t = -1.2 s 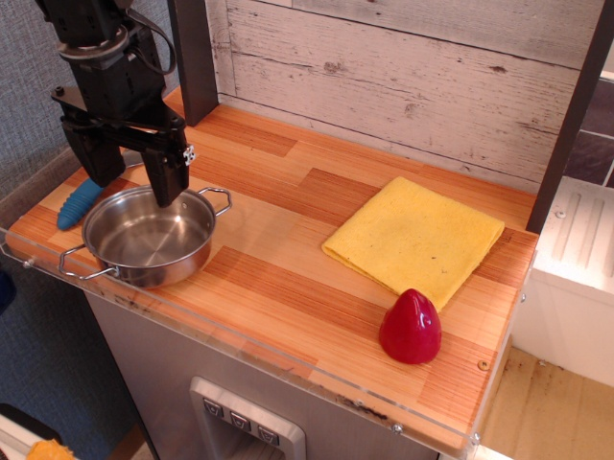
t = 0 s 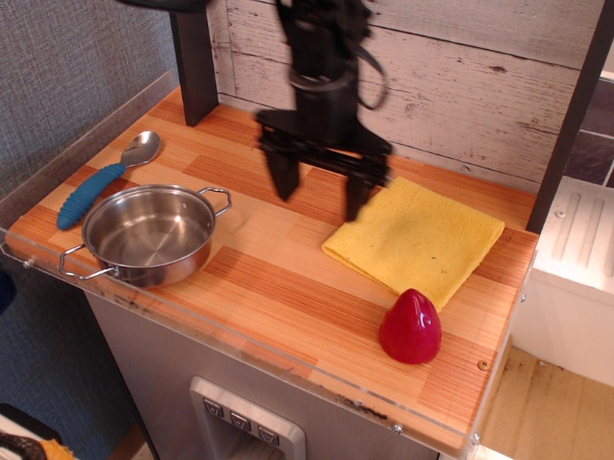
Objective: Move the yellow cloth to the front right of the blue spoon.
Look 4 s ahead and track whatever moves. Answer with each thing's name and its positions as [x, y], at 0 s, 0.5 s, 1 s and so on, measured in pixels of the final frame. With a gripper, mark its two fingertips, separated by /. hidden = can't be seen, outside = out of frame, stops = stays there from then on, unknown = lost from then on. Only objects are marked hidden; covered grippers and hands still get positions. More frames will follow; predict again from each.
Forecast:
yellow cloth: [415, 240] [415, 240] [416, 239] [401, 231] [329, 197] [268, 166] [245, 159] [240, 161] [237, 163]
black robot gripper: [285, 200]/[351, 220] [332, 219]/[394, 243] [360, 230]/[419, 257] [346, 222]/[403, 249] [280, 188]/[331, 212] [224, 161]/[272, 179] [201, 155]/[248, 171] [177, 127]/[229, 139] [142, 120]/[198, 131]

